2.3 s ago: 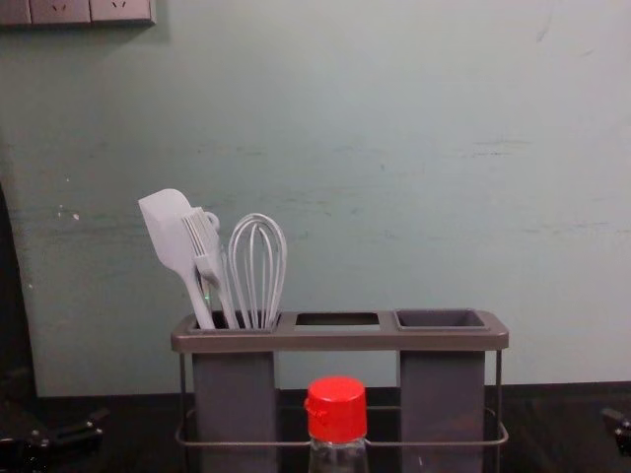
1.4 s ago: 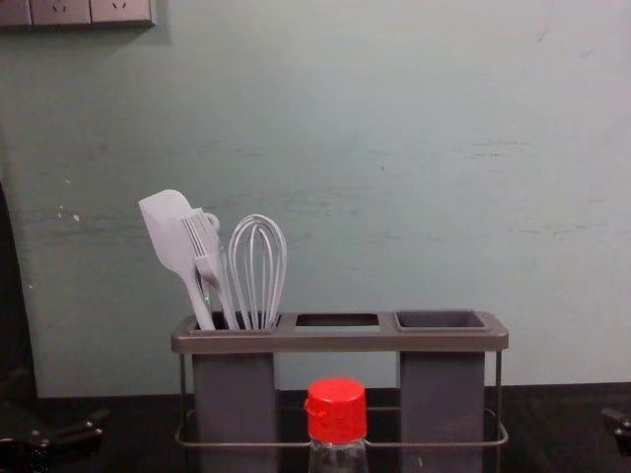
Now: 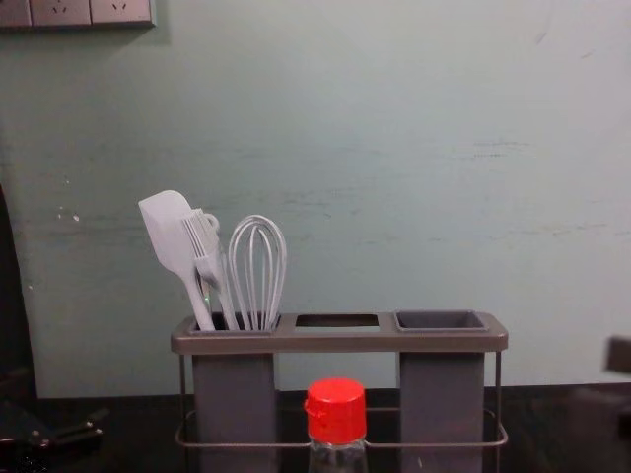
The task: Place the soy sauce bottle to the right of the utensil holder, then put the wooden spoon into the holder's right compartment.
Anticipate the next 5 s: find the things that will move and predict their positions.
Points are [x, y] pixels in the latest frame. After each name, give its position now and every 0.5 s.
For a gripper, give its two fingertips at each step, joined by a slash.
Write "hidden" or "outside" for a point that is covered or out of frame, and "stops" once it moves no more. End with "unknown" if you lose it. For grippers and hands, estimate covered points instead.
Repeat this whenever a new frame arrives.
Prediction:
soy sauce bottle with red cap: [337, 430] [337, 430] [337, 430] [337, 430] [337, 431] [336, 432] [441, 422] [546, 412] [616, 409] [611, 404] [590, 393]
robot's right gripper: [593, 405]/[624, 349] [434, 468]/[466, 396] [343, 459]/[382, 392] [288, 451]/[334, 387] [288, 446]/[330, 390] [301, 428]/[322, 400] [310, 409]/[328, 385] [462, 362]/[474, 338] outside [615, 312]/outside [568, 315]/[586, 304]

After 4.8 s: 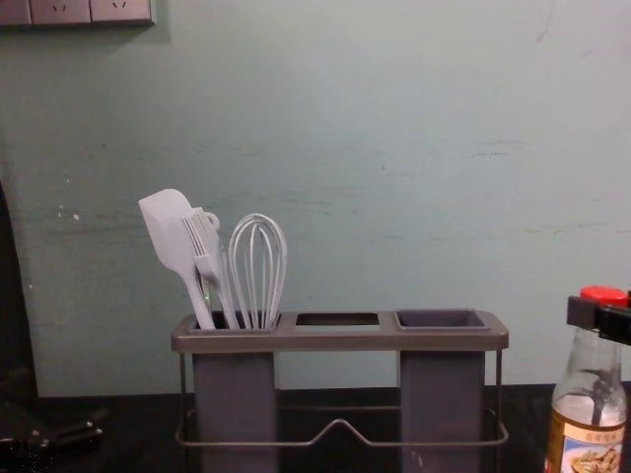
soy sauce bottle with red cap: [591, 390] [589, 397] [582, 398] stops
robot's right gripper: [576, 311]/[593, 301] [569, 322]/[587, 312] [562, 326]/[580, 316] [558, 327]/[584, 312] [551, 333]/[596, 308] [560, 267]/[609, 237] [469, 353]/[518, 310] outside outside outside outside

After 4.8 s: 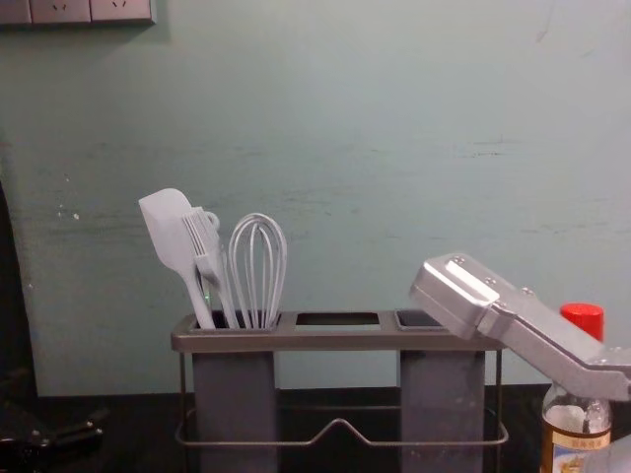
wooden spoon: hidden hidden hidden hidden [419, 413] [452, 259] [451, 199] [426, 203] [402, 207] [405, 211] [431, 233]
robot's right gripper: outside outside outside outside [369, 439]/[425, 387] [372, 158]/[434, 129] [354, 86]/[414, 66] [319, 104]/[372, 82] [309, 141]/[360, 116] [338, 151]/[388, 124] [390, 178]/[439, 148]

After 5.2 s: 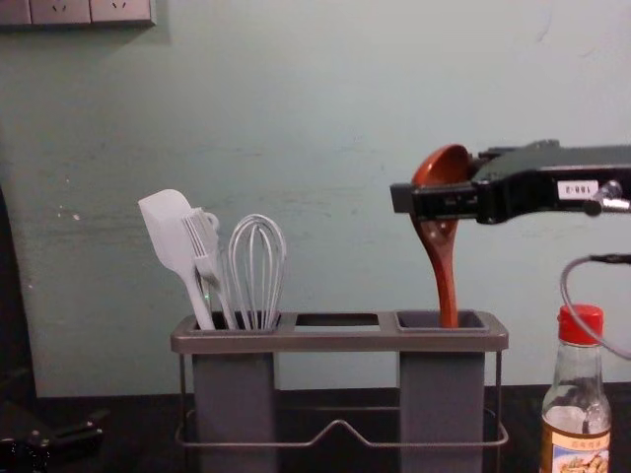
wooden spoon: [443, 246] [436, 264] [430, 281] [400, 294] stops
robot's right gripper: [399, 198]/[448, 168] [403, 240]/[452, 211] [401, 243]/[453, 212] [401, 233]/[461, 197] [447, 197]/[518, 156] [537, 250]/[626, 194] [574, 371]/outside [564, 451]/outside [562, 460]/outside stops

